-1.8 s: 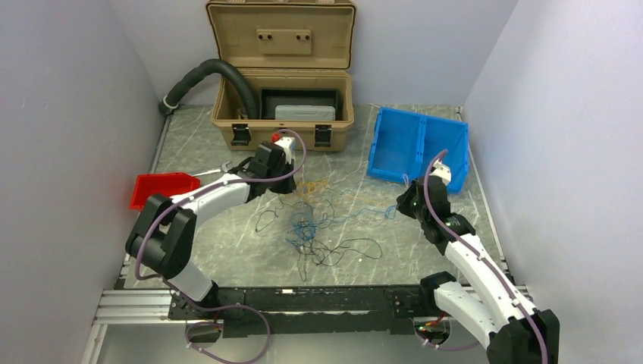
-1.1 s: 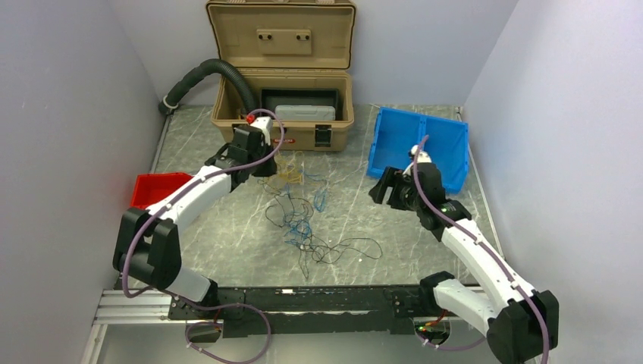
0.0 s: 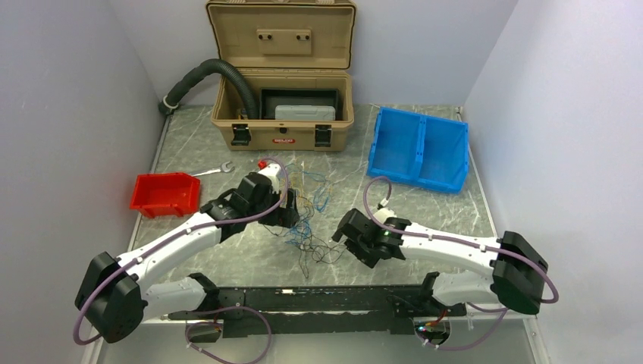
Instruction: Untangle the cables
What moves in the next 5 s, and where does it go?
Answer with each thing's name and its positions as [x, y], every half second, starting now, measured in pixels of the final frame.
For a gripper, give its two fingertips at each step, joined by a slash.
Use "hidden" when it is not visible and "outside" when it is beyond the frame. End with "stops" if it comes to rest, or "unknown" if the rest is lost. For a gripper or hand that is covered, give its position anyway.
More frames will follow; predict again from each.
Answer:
black cable: [336, 253] [333, 253] [328, 247] [337, 222] [347, 206] [356, 201] [368, 189] [380, 178] [383, 184] [379, 195] [373, 212]
black cable: [301, 217] [301, 217] [303, 217] [310, 218] [318, 214] [320, 213] [317, 209] [314, 205] [315, 205] [320, 209] [320, 209]
blue cable: [299, 230] [299, 230] [300, 230] [304, 227] [314, 221] [315, 222] [307, 218] [298, 214] [295, 215] [298, 221] [298, 222]
yellow cable: [289, 189] [289, 189] [289, 189] [292, 191] [305, 193] [308, 194] [302, 192] [295, 190] stops
robot's left gripper: [272, 213]/[298, 217] [275, 215]/[300, 220] [275, 214]/[301, 219] [286, 206]/[309, 214] [308, 201]/[327, 214] [323, 208]/[341, 219] [329, 224]/[329, 224] [285, 212]/[285, 212] [284, 208]/[284, 208] stops
robot's right gripper: [336, 237]/[358, 255] [341, 231]/[356, 251] [347, 235]/[347, 236] [357, 198]/[357, 199] [365, 181]/[365, 181] [372, 179]/[372, 179] [415, 150]/[415, 150] [450, 147]/[450, 147] [422, 156]/[423, 156] [403, 170]/[403, 170] [387, 187]/[387, 187]

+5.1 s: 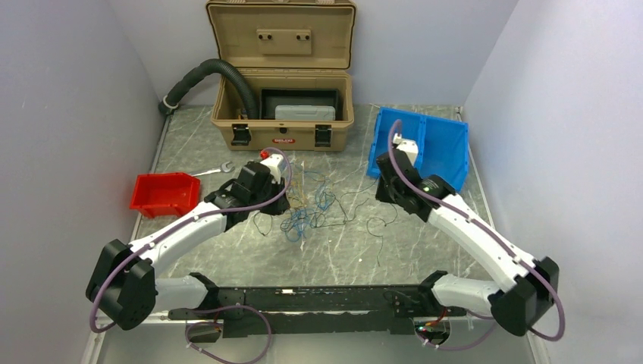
black cable: [372, 216] [364, 218] [356, 220] [350, 221] [350, 221] [350, 221] [350, 221] [352, 219] [359, 203] [372, 171] [368, 166]
robot's left gripper: [285, 205]/[289, 206] [290, 206]/[294, 207] [293, 207]/[298, 209] [294, 208]/[299, 209] [294, 208]/[299, 209] [293, 207]/[298, 209] [292, 208]/[297, 210] [290, 209]/[295, 211] [291, 210]/[296, 212] [299, 192]/[315, 199] [320, 164]/[337, 178]
robot's right gripper: [381, 190]/[383, 191] [362, 198]/[390, 205] [361, 197]/[386, 211] [362, 194]/[384, 212] [358, 197]/[379, 215] [354, 189]/[375, 206] [358, 190]/[377, 206] [376, 200]/[376, 200] [391, 166]/[392, 166] [398, 143]/[398, 143] [390, 138]/[391, 138]

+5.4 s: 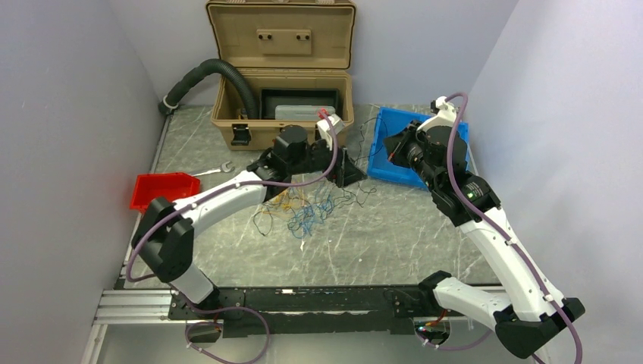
black cable: [364, 161] [361, 149] [359, 137] [357, 126] [376, 119] [395, 117] [395, 146] [394, 152] stops
robot's left gripper: [355, 163]/[366, 175] [367, 169]/[367, 169] [357, 136]/[357, 136] [357, 121]/[357, 121] [382, 121]/[382, 121] [397, 114]/[397, 114] [389, 131]/[403, 134] [373, 132]/[394, 138] [331, 173]/[350, 183] [307, 209]/[324, 220] [302, 208]/[319, 220]
robot's right gripper: [386, 139]/[386, 139] [379, 145]/[394, 149] [359, 188]/[380, 182] [355, 188]/[375, 180] [420, 173]/[444, 191] [444, 176]/[466, 198] [445, 173]/[467, 195] [414, 163]/[441, 179] [435, 145]/[450, 163] [437, 136]/[446, 148] [437, 131]/[441, 137]

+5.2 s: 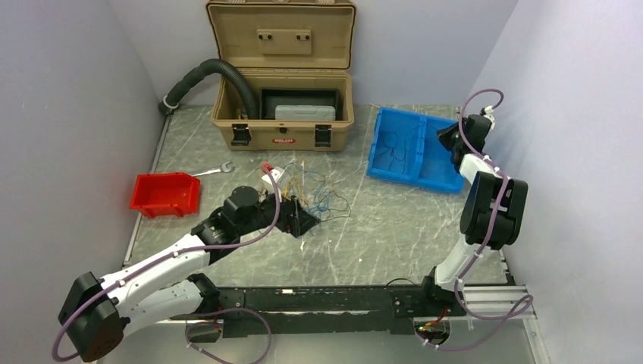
black cable: [321, 207] [321, 207] [321, 207] [321, 207] [321, 207] [321, 207] [321, 208] [322, 210] [344, 205] [406, 173] [417, 157]
blue cable: [303, 220] [303, 220] [303, 220] [303, 220] [303, 220] [303, 220] [304, 220] [307, 219] [323, 218] [337, 209] [338, 207]
yellow cable: [286, 193] [286, 193] [286, 193] [286, 193] [285, 194] [284, 197] [285, 199] [285, 199] [287, 194] [265, 194] [268, 199]
robot's left gripper: [301, 208]/[319, 219] [302, 209]/[319, 220] [298, 212]/[317, 222] [284, 208]/[307, 212] [276, 206]/[300, 207] [268, 200]/[294, 197] [269, 201]/[294, 196] [273, 204]/[294, 198] [277, 198]/[277, 198] [241, 199]/[241, 199] [257, 194]/[269, 191]
robot's right gripper: [438, 132]/[438, 132] [411, 119]/[411, 119] [396, 141]/[396, 141] [390, 119]/[415, 129] [357, 175]/[382, 175] [339, 204]/[361, 200] [327, 219]/[343, 212] [343, 224]/[343, 224] [388, 207]/[388, 207] [453, 193]/[453, 193] [460, 165]/[460, 165]

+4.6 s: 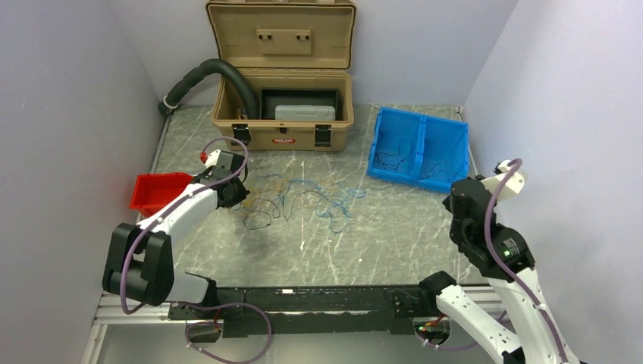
black cable: [417, 166] [417, 155] [420, 145] [422, 140] [443, 126] [471, 105] [425, 114] [400, 129] [397, 141] [395, 153] [395, 153]
blue cable: [306, 192] [314, 192] [318, 193] stops
yellow cable: [260, 194] [270, 200] [278, 203] stops
robot's left gripper: [240, 198]/[240, 198] [262, 195]/[280, 193] [308, 184]/[327, 193] [338, 179]/[353, 197] [348, 188]/[348, 188] [323, 202]/[323, 202] [318, 191]/[318, 191] [313, 190]/[313, 190] [310, 193]/[310, 193] [290, 185]/[305, 192] [284, 191]/[308, 199]
robot's right gripper: [461, 188]/[461, 188] [455, 159]/[455, 159] [440, 146]/[441, 146] [438, 140]/[438, 140] [456, 123]/[456, 123] [498, 114]/[498, 114] [432, 113]/[432, 113] [422, 111]/[423, 111] [416, 121]/[416, 121] [386, 129]/[411, 135] [339, 185]/[363, 182]

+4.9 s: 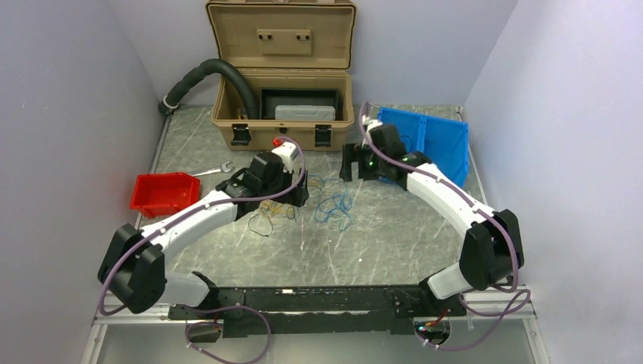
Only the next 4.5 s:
blue cable: [334, 208] [334, 208] [333, 208] [341, 191] [353, 167] [370, 134] [438, 118] [492, 118] [450, 111] [461, 97]
robot's left gripper: [283, 188]/[307, 195] [291, 194]/[314, 200] [287, 192]/[310, 199] [290, 187]/[313, 194] [303, 182]/[321, 193] [337, 179]/[350, 195] [349, 203]/[349, 203] [328, 201]/[328, 201] [317, 197]/[319, 199] [299, 195]/[308, 199]
robot's right gripper: [341, 175]/[367, 172] [335, 215]/[355, 211] [342, 225]/[346, 224] [347, 184]/[348, 184] [368, 152]/[368, 152] [382, 123]/[382, 123] [454, 76]/[454, 76] [490, 88]/[490, 89] [458, 88]/[458, 88] [466, 75]/[466, 75]

